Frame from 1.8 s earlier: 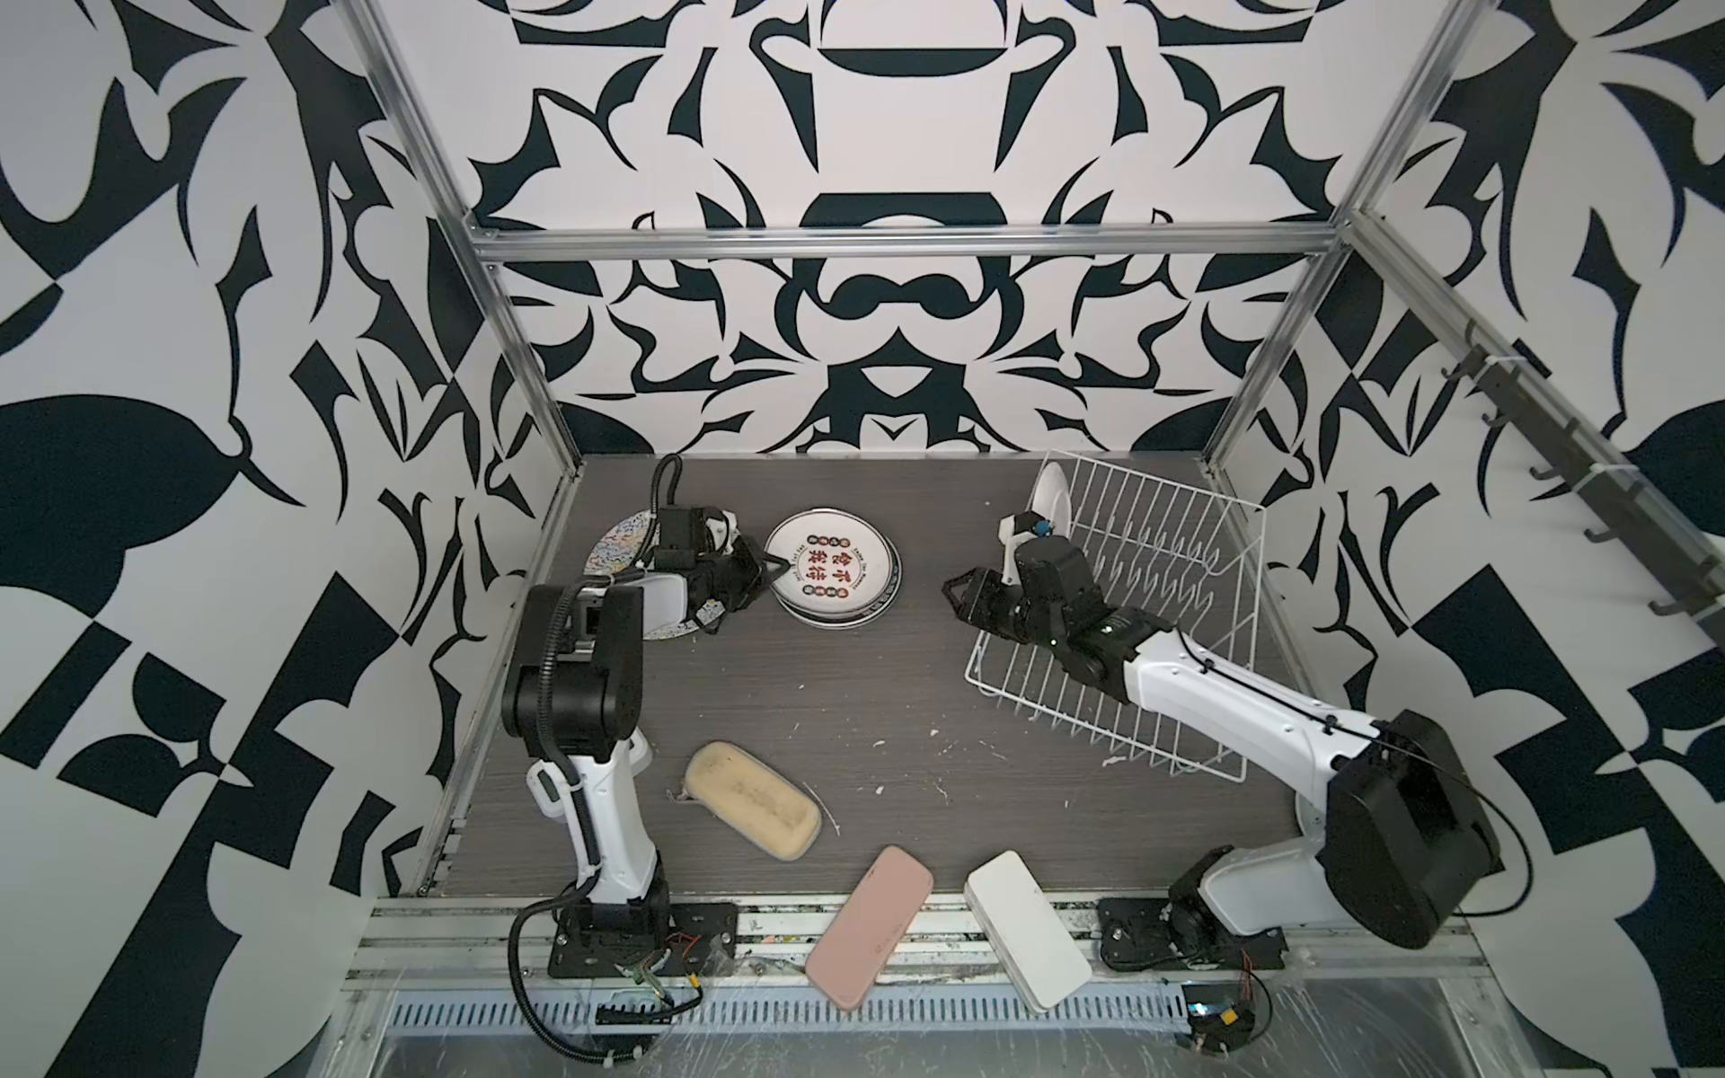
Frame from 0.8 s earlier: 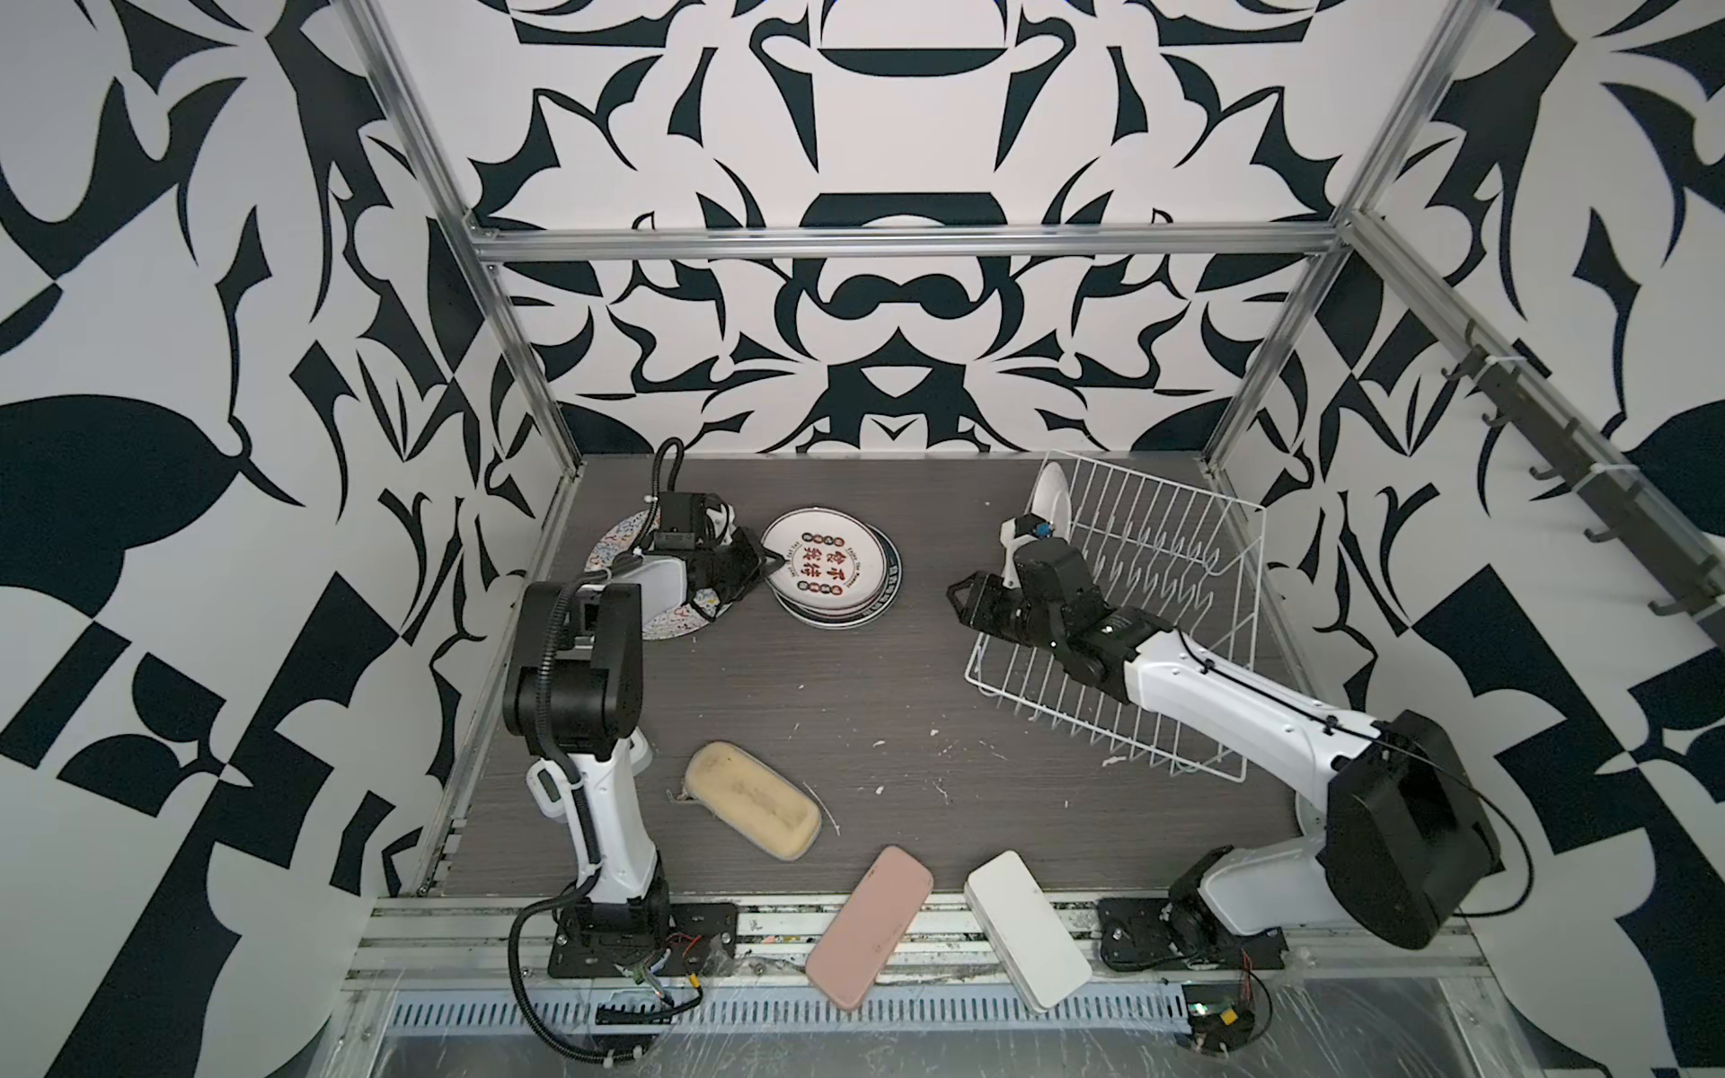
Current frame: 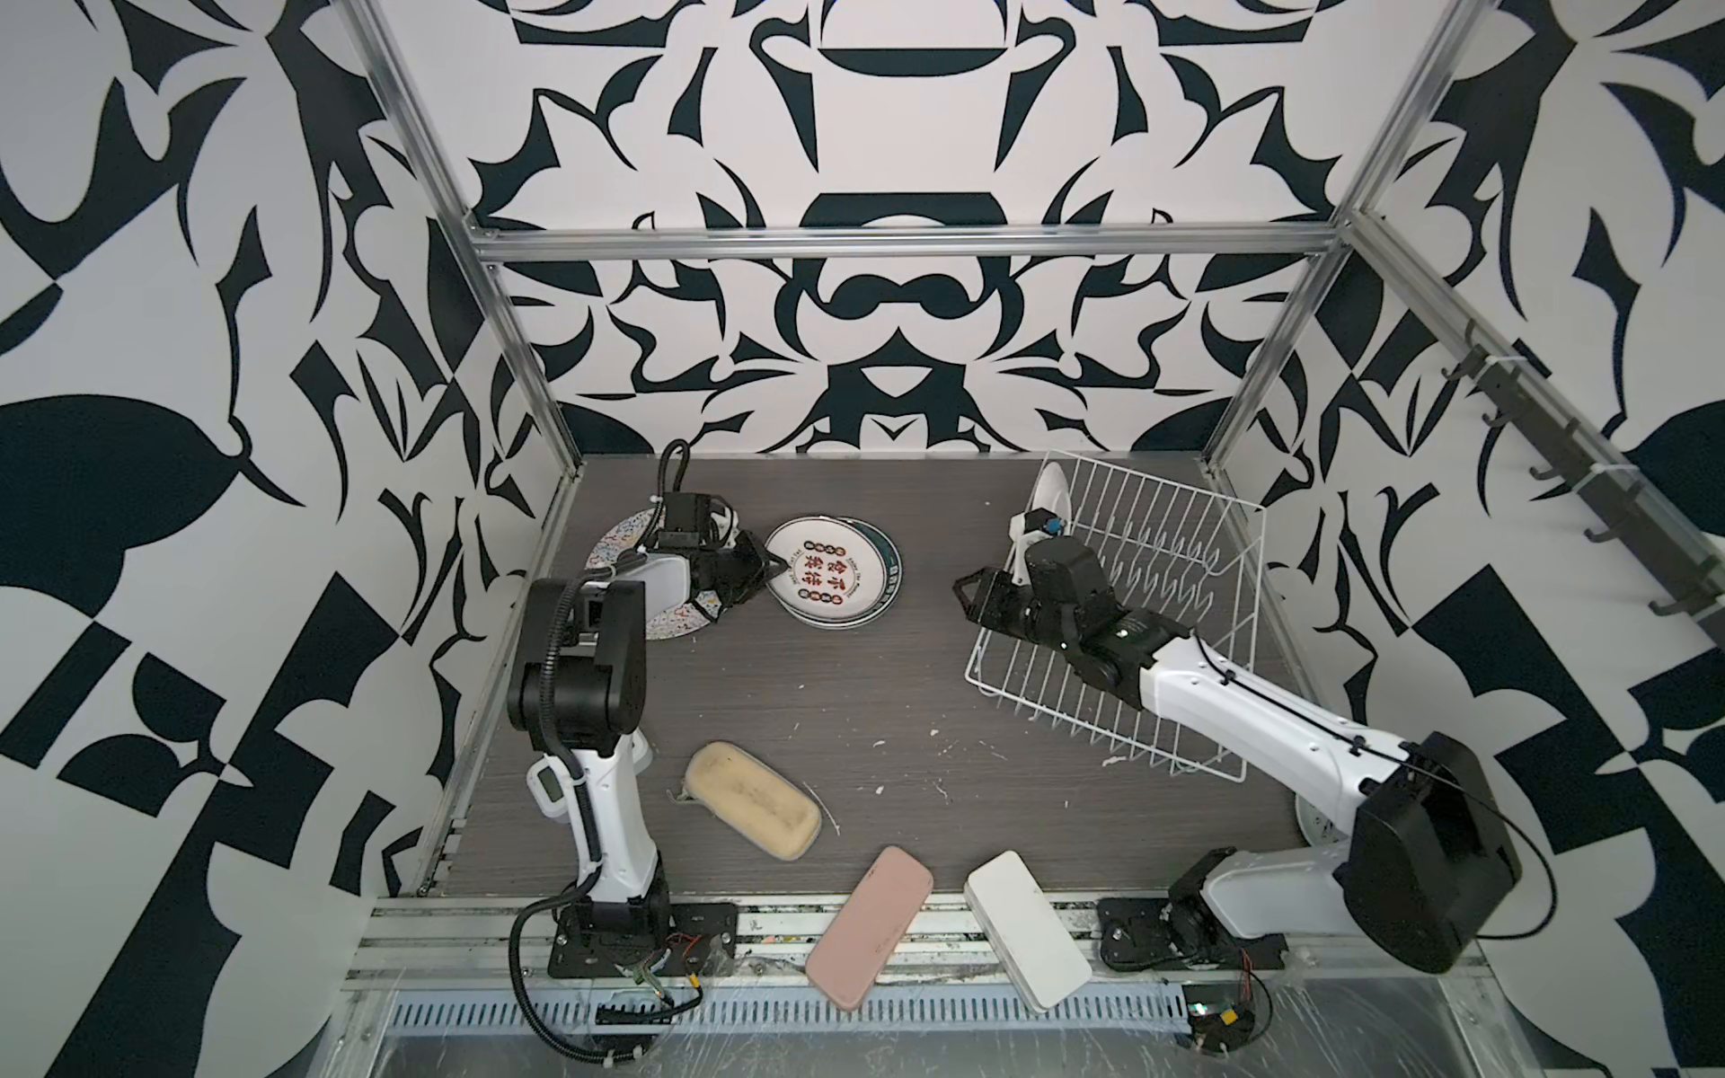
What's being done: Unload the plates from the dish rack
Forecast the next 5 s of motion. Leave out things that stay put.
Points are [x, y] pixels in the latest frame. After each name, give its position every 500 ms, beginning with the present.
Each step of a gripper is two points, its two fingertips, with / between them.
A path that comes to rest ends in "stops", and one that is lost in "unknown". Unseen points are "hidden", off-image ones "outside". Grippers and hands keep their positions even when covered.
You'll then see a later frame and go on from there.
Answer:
robot's left gripper: [781, 571]/[787, 564] [775, 569]/[792, 552] [774, 565]/[799, 548] [770, 575]/[803, 554] [770, 575]/[806, 553] [763, 570]/[801, 548] [760, 574]/[800, 553] [764, 586]/[806, 565] [763, 599]/[806, 579] stops
robot's right gripper: [955, 585]/[976, 593] [956, 587]/[977, 594] [960, 588]/[981, 595] [966, 589]/[988, 597] [968, 591]/[990, 599] [974, 583]/[1001, 590] [995, 537]/[1039, 542] [996, 501]/[1042, 502] [996, 498]/[1035, 491] [1003, 493]/[1042, 484] [1022, 488]/[1049, 483]

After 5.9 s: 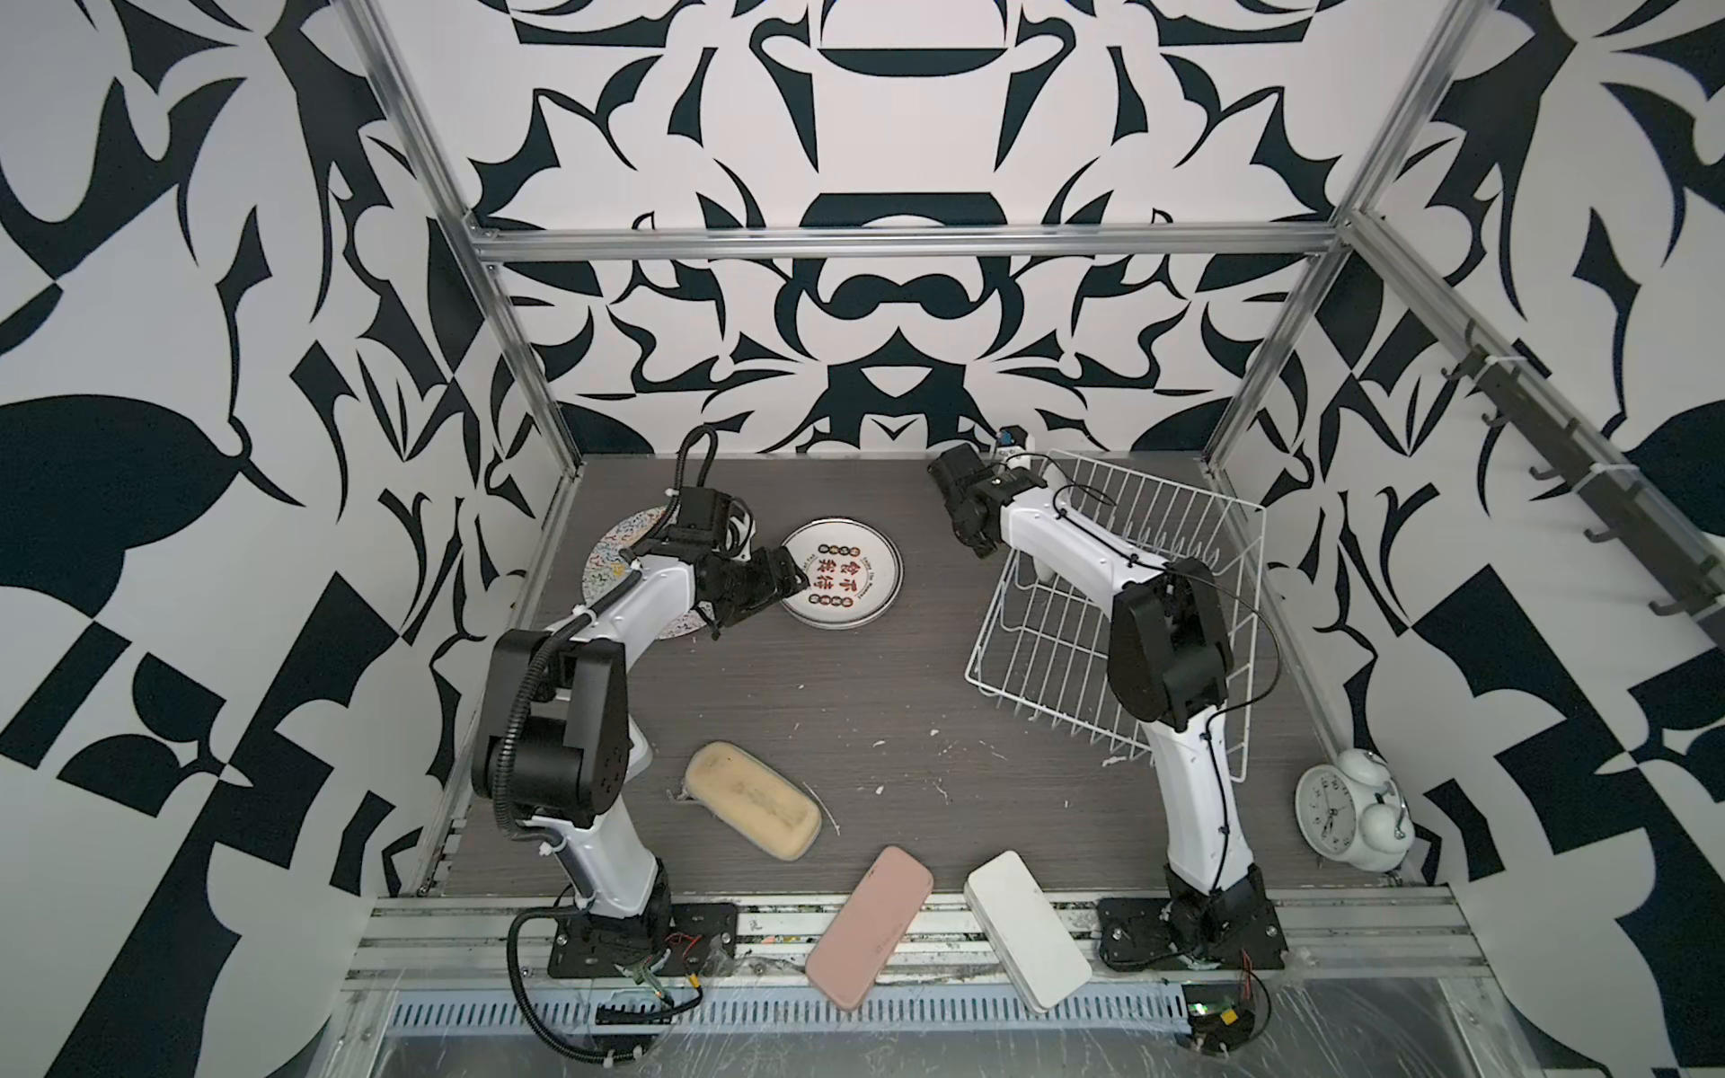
white plate with green rim: [1051, 507] [1049, 498] [1046, 490] [1046, 480] [1046, 467] [1048, 442] [1063, 420] [1055, 434] [1002, 472] [949, 500] [916, 515]
robot's left gripper: [765, 604]/[808, 583] [765, 604]/[808, 583] [765, 604]/[808, 583] [764, 601]/[807, 581] [762, 597]/[806, 577] [762, 595]/[806, 575] [773, 589]/[814, 566] [788, 573]/[824, 545] [802, 565]/[831, 532] [811, 549]/[834, 515] [823, 548]/[841, 514]
robot's right gripper: [1044, 504]/[1055, 504] [1058, 503]/[1061, 503] [1046, 492]/[1049, 492] [1042, 485]/[1044, 485] [1044, 462]/[1047, 462] [1041, 441]/[1044, 440] [1067, 414]/[1071, 414] [1068, 443]/[1072, 444] [1035, 476]/[1038, 477] [991, 518]/[994, 520] [961, 520]/[963, 522]

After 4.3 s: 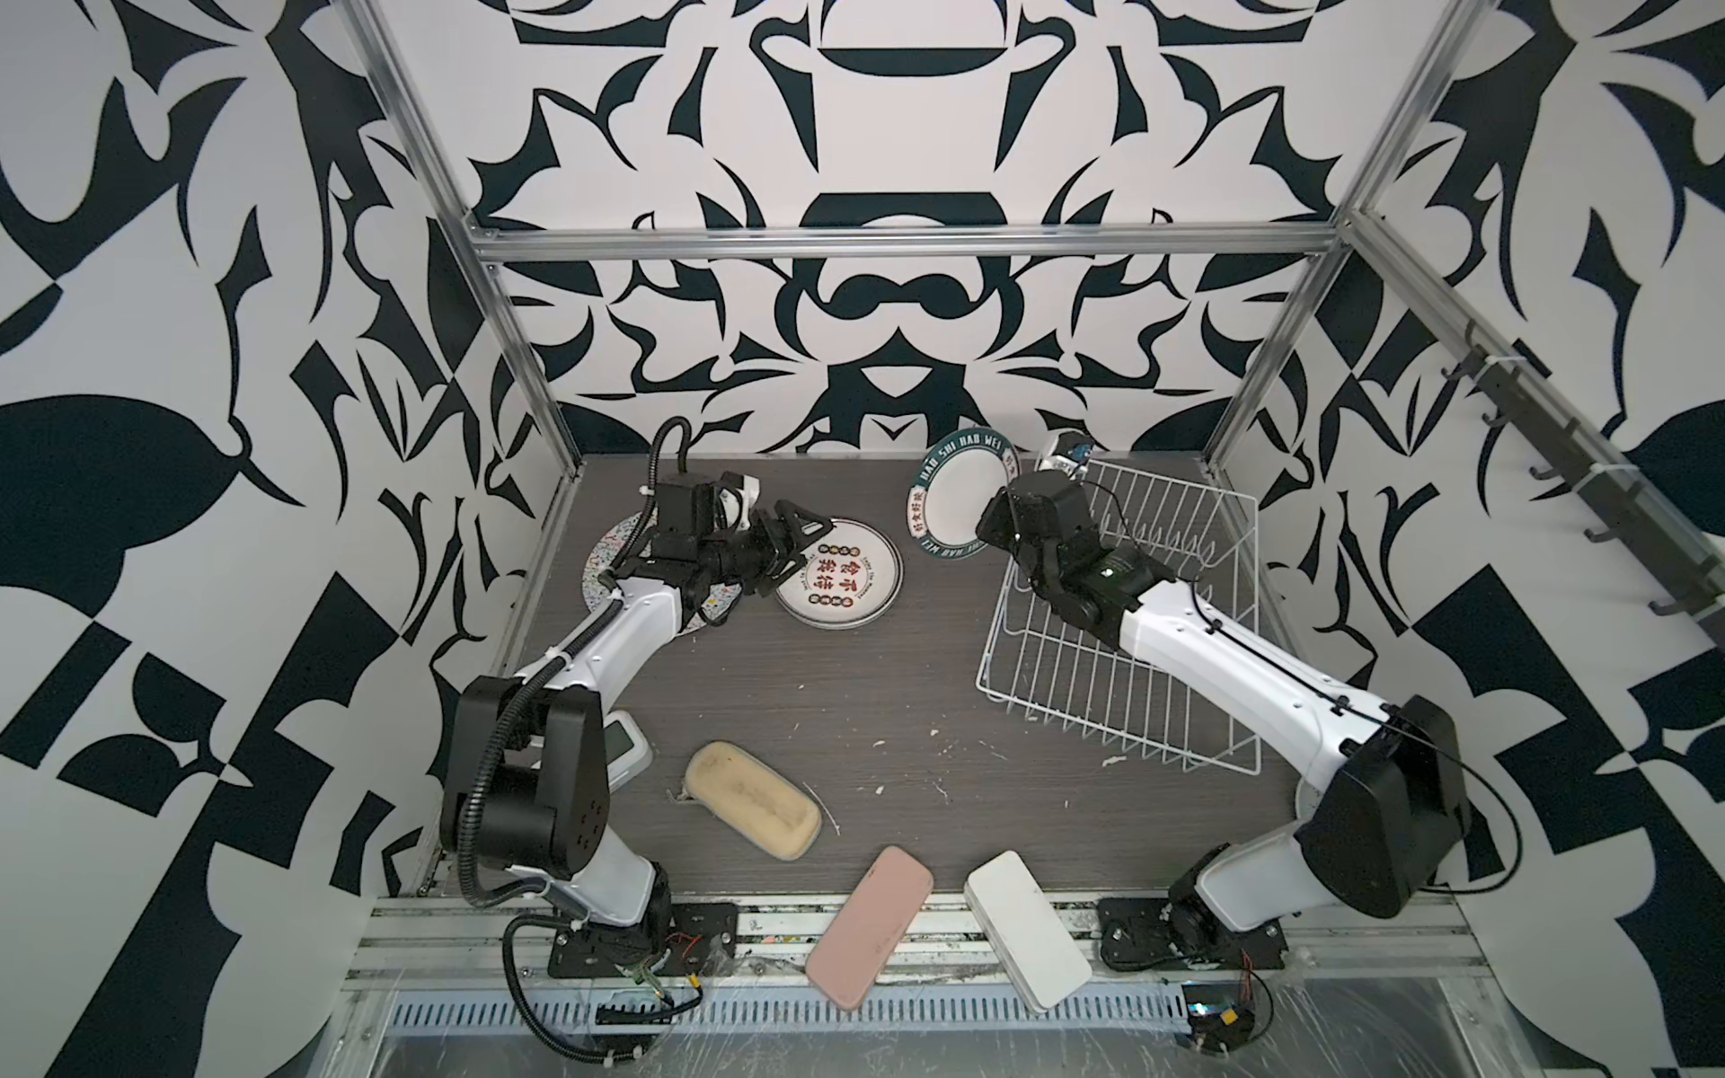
white plate with green rim: [962, 493] [928, 510] [904, 514] [884, 512] [879, 517] [879, 518] [879, 521] [872, 529] [861, 539] [850, 550] [838, 563]
robot's left gripper: [806, 559]/[832, 525] [817, 548]/[838, 513] [830, 544]/[845, 513] [834, 536]/[844, 515] [838, 528]/[842, 516] [840, 522]/[842, 518] [841, 527]/[842, 523] [833, 527]/[834, 524] [819, 533]/[821, 529] [808, 562]/[810, 559] [796, 561]/[799, 558]
robot's right gripper: [1004, 496]/[1007, 497] [972, 519]/[975, 521] [942, 520]/[944, 522] [933, 521]/[934, 523] [928, 526]/[930, 528] [929, 526]/[931, 528] [926, 517]/[939, 535] [936, 513]/[955, 539] [940, 507]/[971, 552] stops

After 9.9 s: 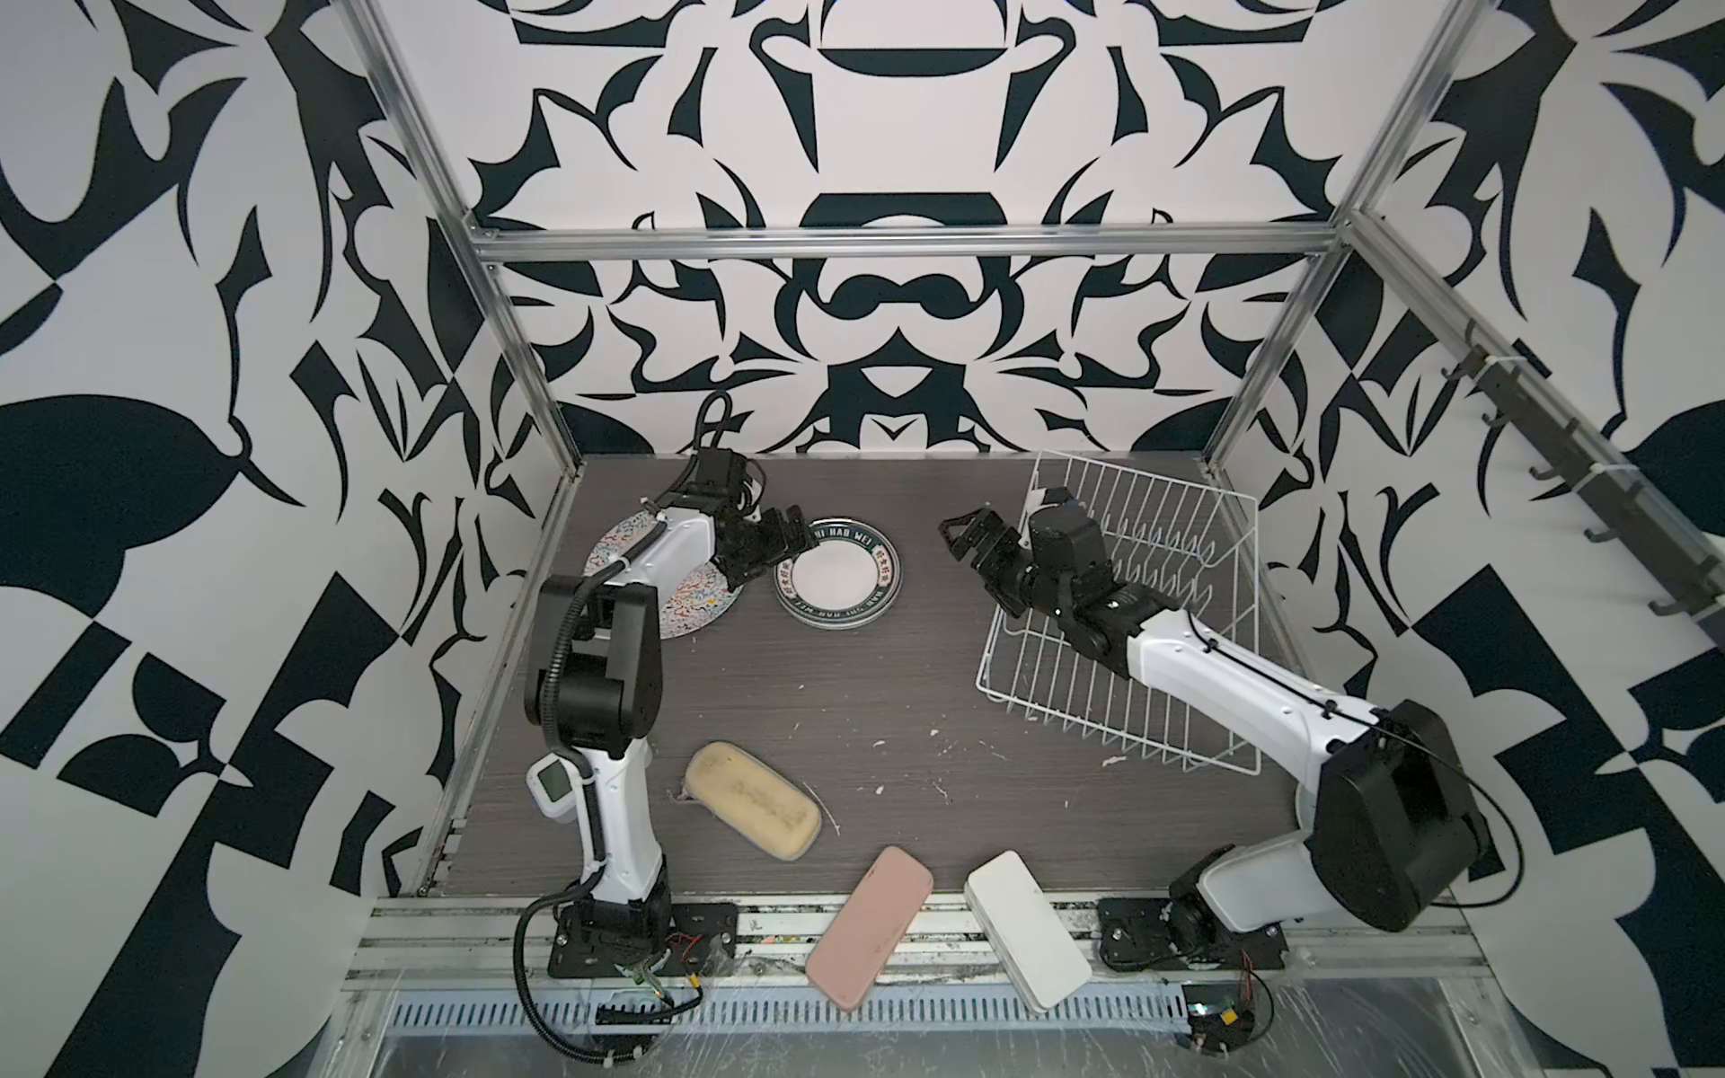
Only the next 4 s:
robot's left gripper: [766, 568]/[817, 542] [740, 541]/[796, 523] [699, 550]/[765, 550] [683, 564]/[752, 573] [667, 576]/[739, 582] [660, 600]/[732, 604] [664, 606]/[734, 611] [664, 624]/[732, 627] [653, 607]/[721, 605]
robot's right gripper: [943, 527]/[981, 568] [976, 531]/[1032, 549] [1083, 590]/[1155, 598] [1115, 607]/[1186, 616] [1113, 608]/[1183, 618] [1109, 610]/[1179, 618] [1102, 610]/[1171, 616] stops

